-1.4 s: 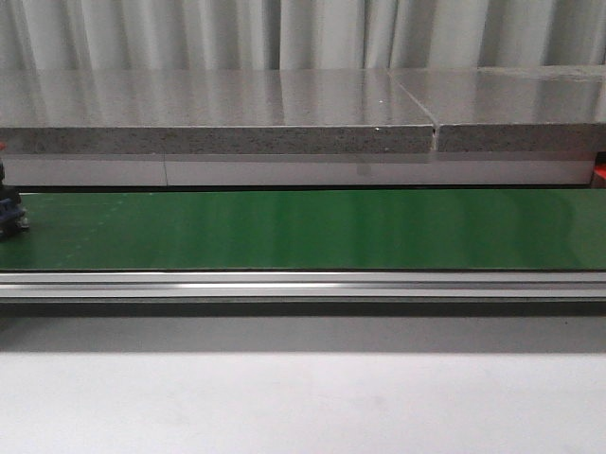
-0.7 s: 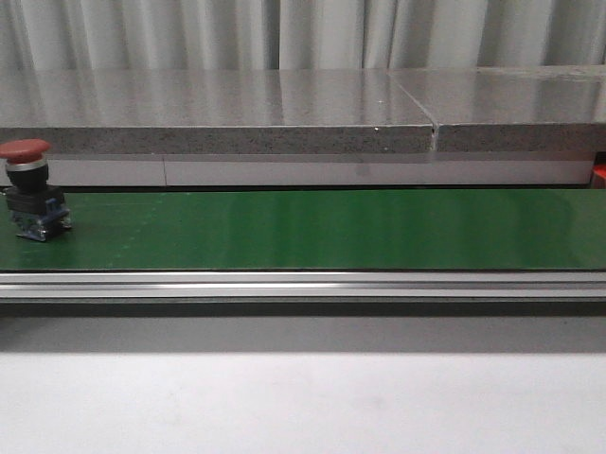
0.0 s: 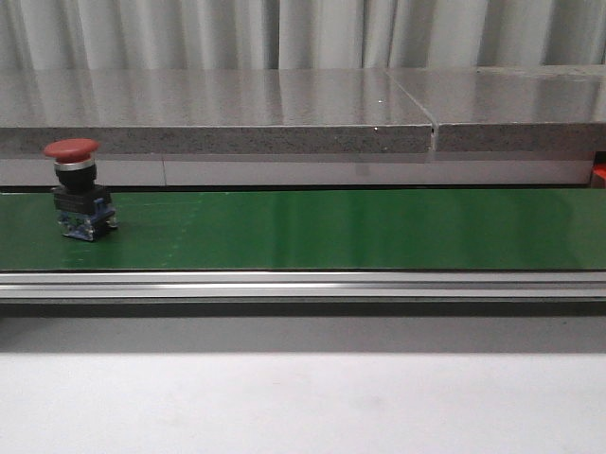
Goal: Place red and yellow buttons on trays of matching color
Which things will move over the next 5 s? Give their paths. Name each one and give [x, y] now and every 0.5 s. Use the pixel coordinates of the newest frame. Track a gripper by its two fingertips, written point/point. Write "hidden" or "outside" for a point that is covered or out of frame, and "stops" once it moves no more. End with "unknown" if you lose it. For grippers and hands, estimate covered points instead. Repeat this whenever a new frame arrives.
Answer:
red push button: [80, 189] [115, 189] [149, 188] [184, 188] [218, 187] [250, 187] [283, 187] [316, 187] [350, 187] [385, 187] [420, 186]
yellow push button: hidden hidden hidden hidden hidden hidden hidden hidden hidden [0, 201] [9, 192]

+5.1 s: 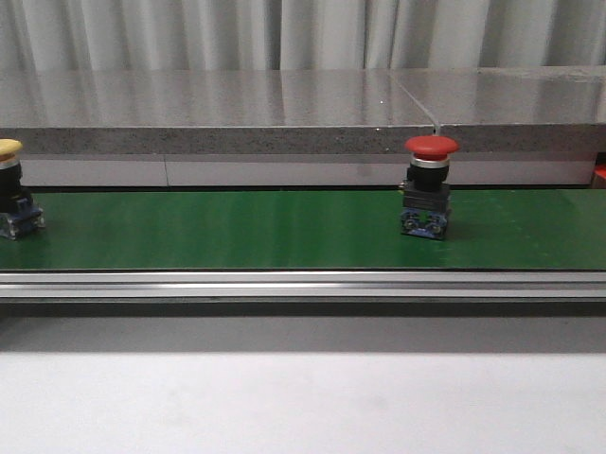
red push button: [427, 186] [462, 186] [498, 185] [533, 185] [569, 185] [598, 186] [604, 109] hidden hidden hidden hidden
yellow push button: [11, 190] [41, 189] [72, 188] [104, 188] [138, 187] [174, 187] [210, 187] [244, 186] [278, 186] [311, 186] [343, 186]
robot's right gripper: outside outside outside outside outside [573, 160]/outside [584, 96]/outside outside outside outside outside

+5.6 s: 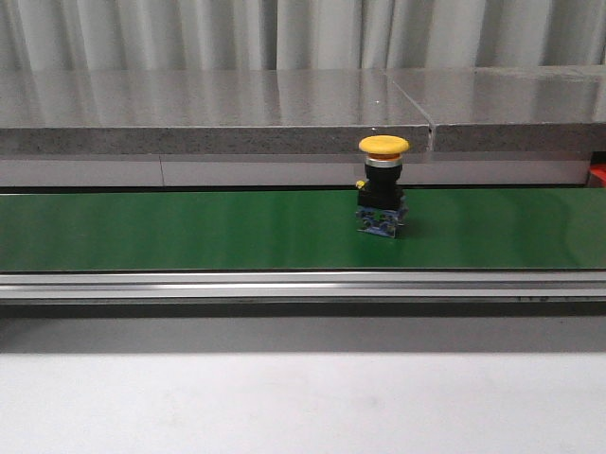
yellow push button: [382, 185] [422, 185] [460, 184] [496, 184] [531, 184] [555, 166] hidden hidden hidden hidden hidden
robot's right gripper: outside outside [594, 109]/outside [536, 144]/[580, 144] [497, 180]/[533, 176] [545, 131]/[573, 131] outside outside outside outside outside

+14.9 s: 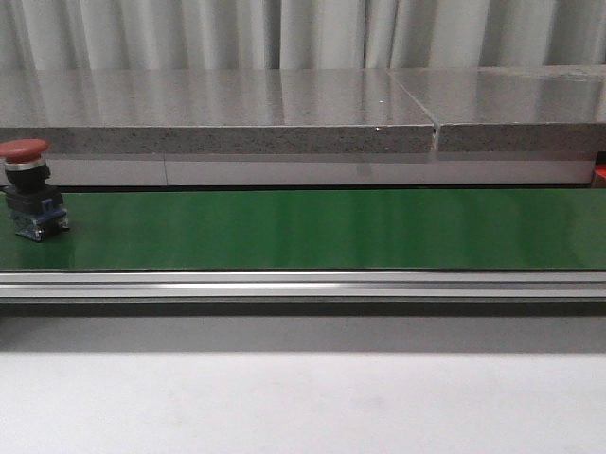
red push button: [32, 189] [64, 189] [99, 189] [134, 188] [169, 188] [204, 188] [240, 188] [273, 187] [306, 187] [340, 187] [375, 187]

